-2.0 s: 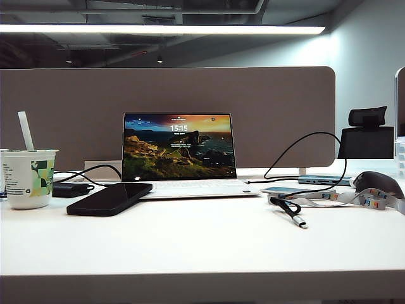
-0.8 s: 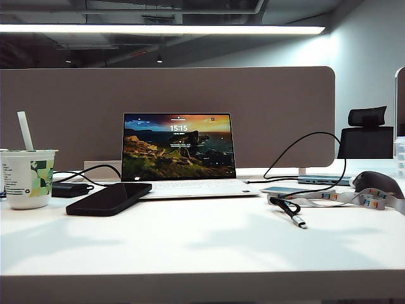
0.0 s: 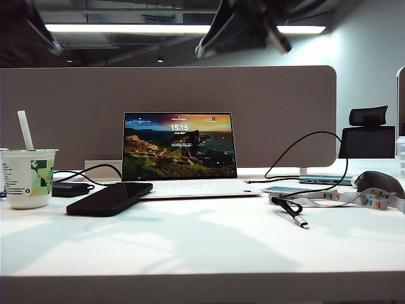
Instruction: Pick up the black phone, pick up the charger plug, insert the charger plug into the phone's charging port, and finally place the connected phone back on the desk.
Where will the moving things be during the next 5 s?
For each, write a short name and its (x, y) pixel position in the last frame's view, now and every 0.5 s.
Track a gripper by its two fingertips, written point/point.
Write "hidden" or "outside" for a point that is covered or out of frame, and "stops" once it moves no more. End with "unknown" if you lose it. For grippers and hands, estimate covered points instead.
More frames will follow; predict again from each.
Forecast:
black phone: (109, 198) (109, 198) (109, 198) (109, 198) (110, 198) (118, 199) (143, 198) (151, 198) stops
robot's left gripper: (60, 47)/(61, 46) (99, 128)/(101, 128) (116, 144)/(117, 144) (107, 184)/(108, 184) (91, 183)/(93, 183) (89, 204)/(91, 204) (126, 205)/(128, 204) (119, 178)/(146, 161) (105, 187)/(139, 154) (114, 205)/(148, 169) (125, 206)/(156, 169)
robot's right gripper: (198, 53)/(200, 54) (198, 85)/(199, 85) (205, 89)/(207, 90) (216, 91)/(217, 92) (217, 94)/(218, 94) (217, 94)/(218, 94) (218, 94)/(219, 95) (223, 97)/(225, 97) (221, 108)/(222, 109) (211, 141)/(213, 141) (209, 169)/(210, 169)

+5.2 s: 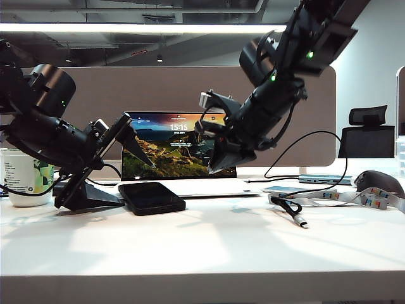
black phone: (151, 198) (156, 198) (161, 198) (157, 197) (153, 196) (158, 190) (162, 185) (168, 119) (173, 43) (182, 2) (203, 6)
robot's left gripper: (126, 206)/(156, 169) (135, 206)/(162, 168) (139, 206)/(165, 166) (147, 207)/(173, 166) (153, 207)/(178, 166) (162, 192)/(167, 186) (165, 188)/(167, 186) (173, 129)/(175, 126) (169, 1)/outside outside outside
robot's right gripper: (206, 172)/(207, 172) (192, 186)/(194, 186) (189, 193)/(190, 193) (183, 202)/(184, 202) (174, 198)/(175, 198) (176, 199)/(178, 199) (184, 190)/(185, 190) (226, 87)/(227, 87) (234, 1)/(235, 2) outside outside

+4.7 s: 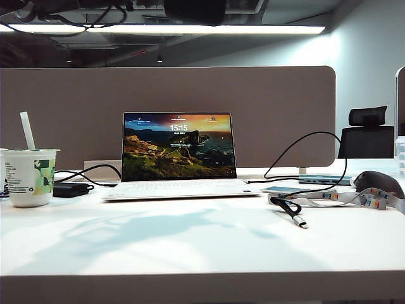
black phone: (196, 4) (209, 7) hidden hidden hidden hidden hidden hidden hidden hidden hidden

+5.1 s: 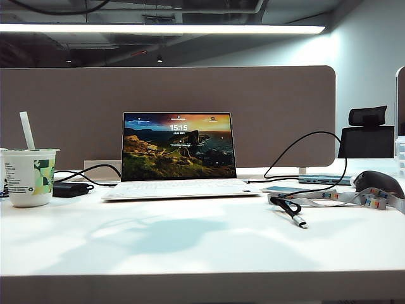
black phone: hidden hidden hidden hidden hidden hidden hidden hidden hidden (221, 11) (209, 48)
robot's left gripper: outside outside outside outside outside outside outside outside outside outside (197, 36)/(197, 34)
robot's right gripper: outside outside outside outside outside outside outside outside outside outside outside/(227, 9)

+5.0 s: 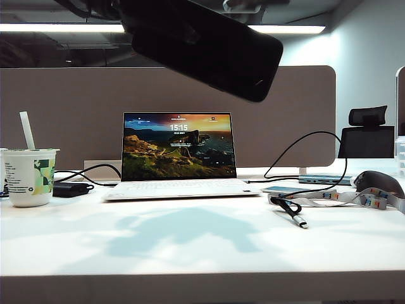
black phone: (209, 48) (203, 40) (210, 55) (210, 53) (211, 43) (215, 31) (217, 27) (228, 22) (255, 7) hidden hidden
robot's left gripper: (197, 36)/(197, 34) (192, 30)/(193, 28) (200, 38)/(199, 37) (199, 34)/(199, 33) (200, 20)/(199, 19) (203, 10)/(203, 8) (205, 5)/(204, 3) (207, 5)/outside outside outside outside
robot's right gripper: outside/(227, 9) outside/(229, 35) (205, 14)/(213, 47) (227, 10)/(234, 39) (239, 23)/(241, 48) (233, 27)/(234, 49) (224, 35)/(225, 47) (225, 39)/(225, 42) (250, 9)/(250, 12) outside outside

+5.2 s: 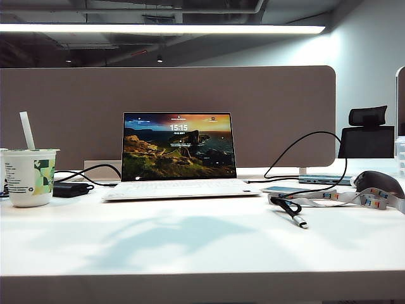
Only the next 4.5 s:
robot's right gripper: outside outside outside outside outside outside outside (280, 40)/(293, 52) (282, 92)/(309, 111) (273, 100)/(309, 120)

